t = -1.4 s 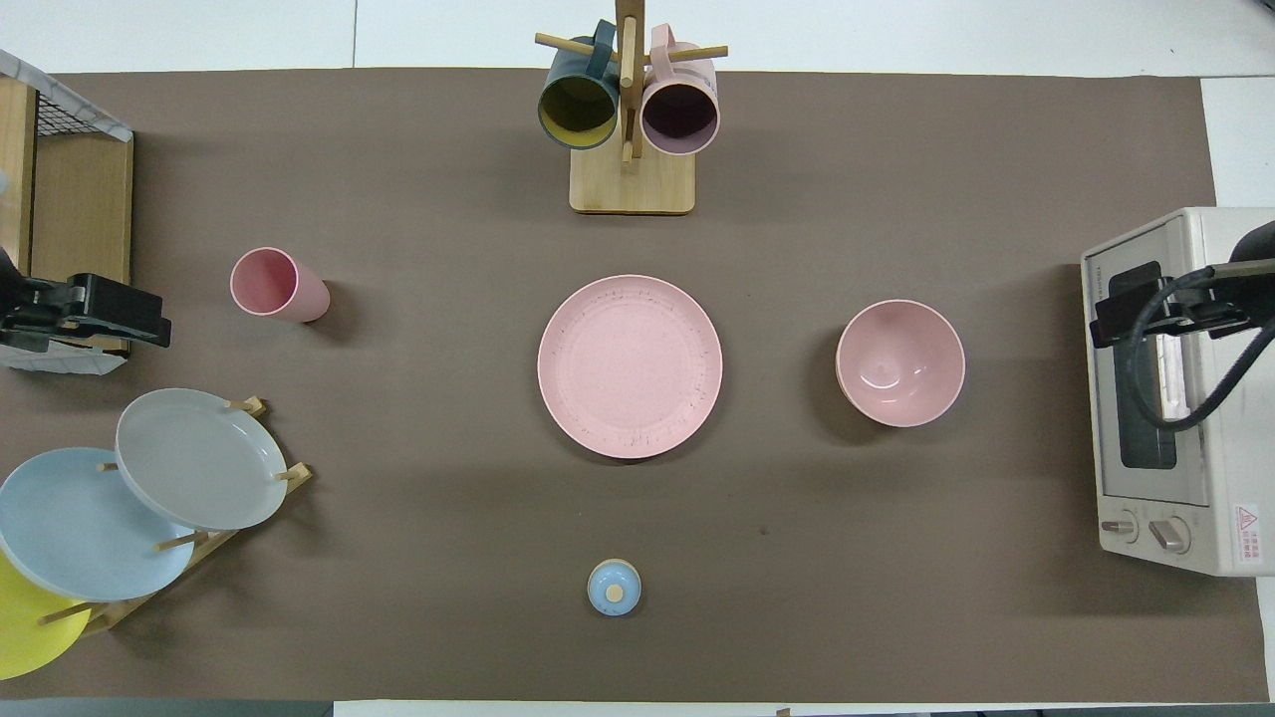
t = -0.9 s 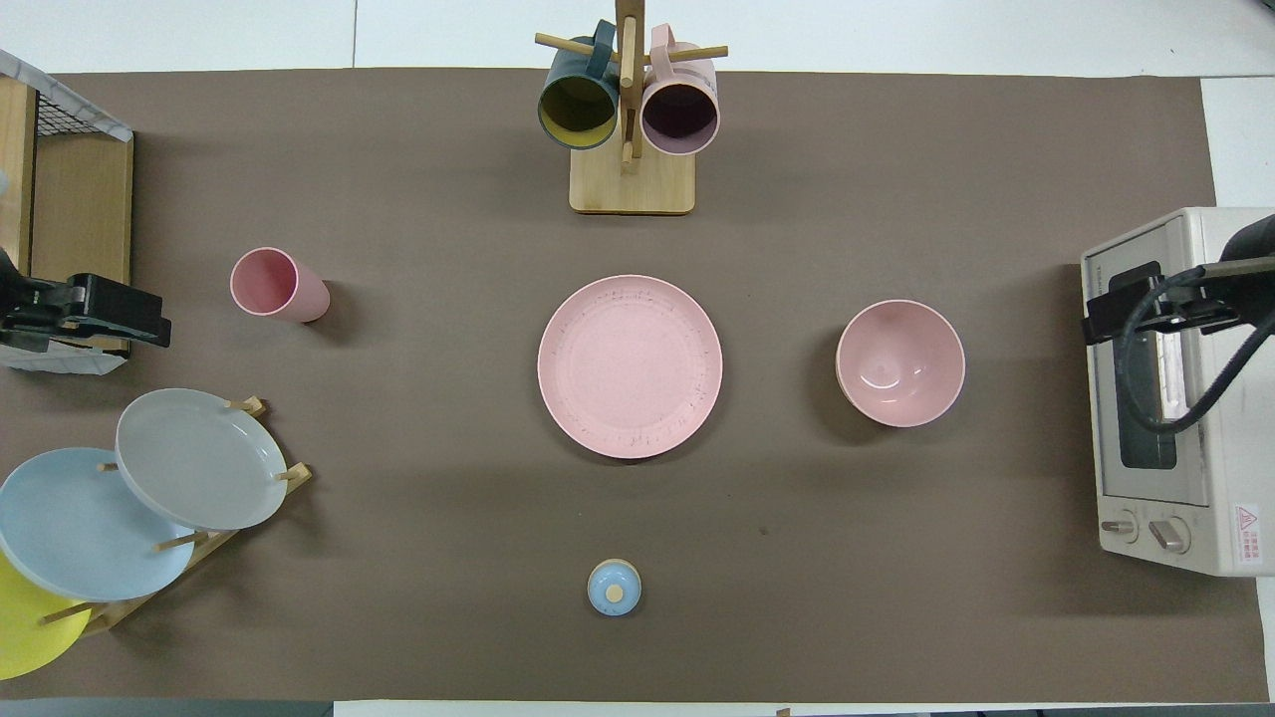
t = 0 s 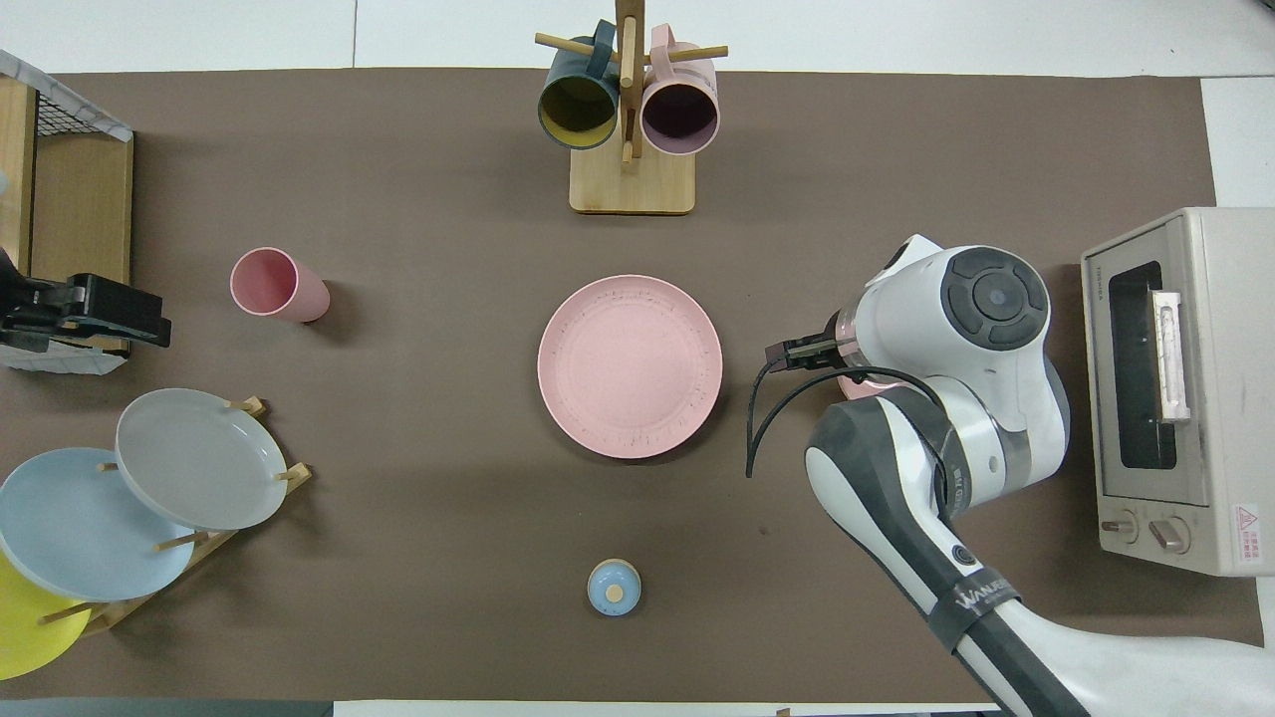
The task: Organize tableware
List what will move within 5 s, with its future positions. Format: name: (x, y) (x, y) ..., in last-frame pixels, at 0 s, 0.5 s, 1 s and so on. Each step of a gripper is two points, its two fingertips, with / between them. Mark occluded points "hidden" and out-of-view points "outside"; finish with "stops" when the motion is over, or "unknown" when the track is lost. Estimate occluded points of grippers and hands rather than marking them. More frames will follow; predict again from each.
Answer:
pink bowl: (901, 363) (901, 363) (839, 354) (702, 362) (636, 368) stops
pink cup: (279, 285) (279, 285) (279, 285) (279, 285) (279, 285) (279, 285) (279, 285) (278, 284) (258, 268) (451, 307) hidden
robot's left gripper: (156, 332)/(39, 337) (156, 332)/(39, 337) (163, 333)/(46, 337) (173, 301)/(64, 307) (295, 245)/(215, 251) (323, 258)/(246, 263) (338, 277)/(269, 280) (313, 287)/(304, 287) (288, 255)/(283, 256) (559, 301)/(554, 303) (653, 357)/(649, 359)
robot's right gripper: (863, 354)/(792, 366) (849, 373)/(823, 378) (821, 348)/(817, 349) (597, 384)/(593, 384) (583, 368)/(579, 368) (591, 366)/(558, 366) (774, 282)/(684, 288) (1093, 300)/(981, 314) (1135, 329)/(1030, 336) (1190, 327)/(1086, 336) (1184, 329)/(1081, 339)

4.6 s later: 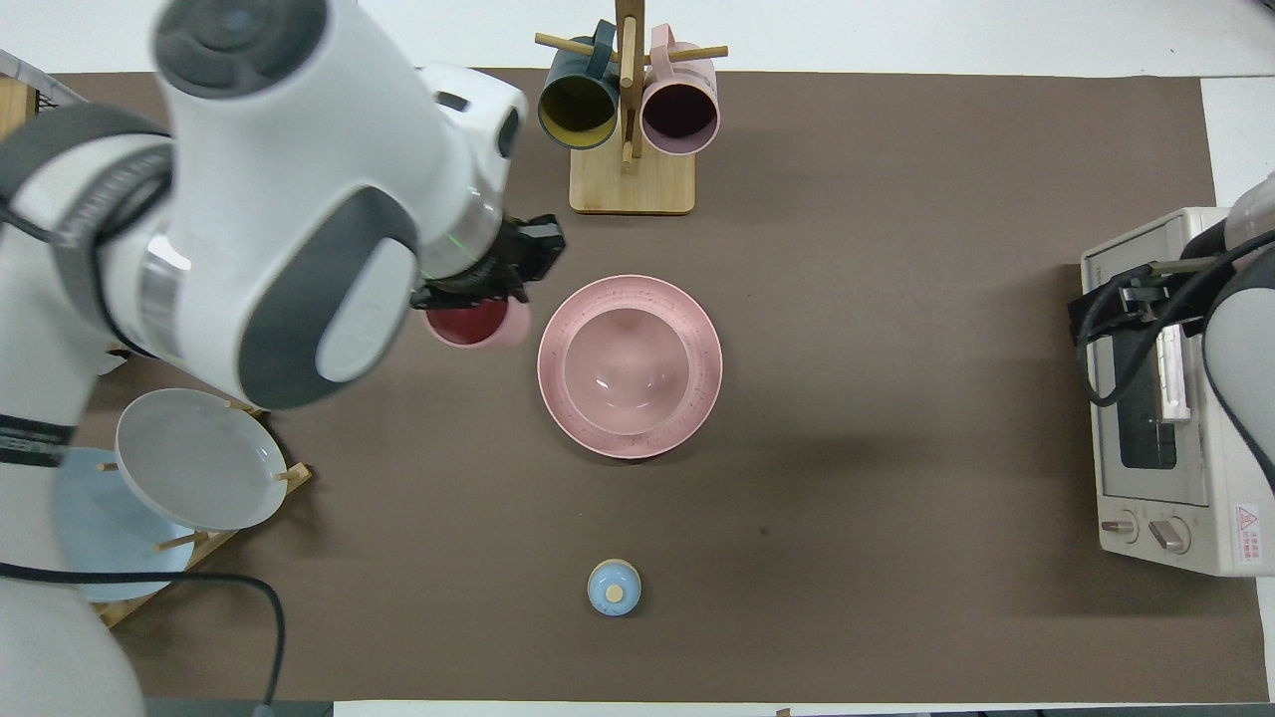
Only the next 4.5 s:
pink cup: (476, 313) hidden hidden hidden (626, 372) stops
robot's left gripper: (590, 310)/(586, 312) (655, 360)/(652, 362) (665, 370)/(662, 372) (664, 361)/(645, 371) (534, 278)/(448, 323) (224, 268)/(115, 310) (148, 319)/(42, 337) (131, 338)/(13, 350) (139, 318)/(23, 329) (144, 315)/(29, 326)
robot's right gripper: (1195, 332)/(1092, 340) (1184, 331)/(1082, 341) (1190, 334)/(1088, 343) (1191, 334)/(1088, 343) (1193, 332)/(1090, 341) (1223, 321)/(1116, 328) (1228, 316)/(1121, 323) stops

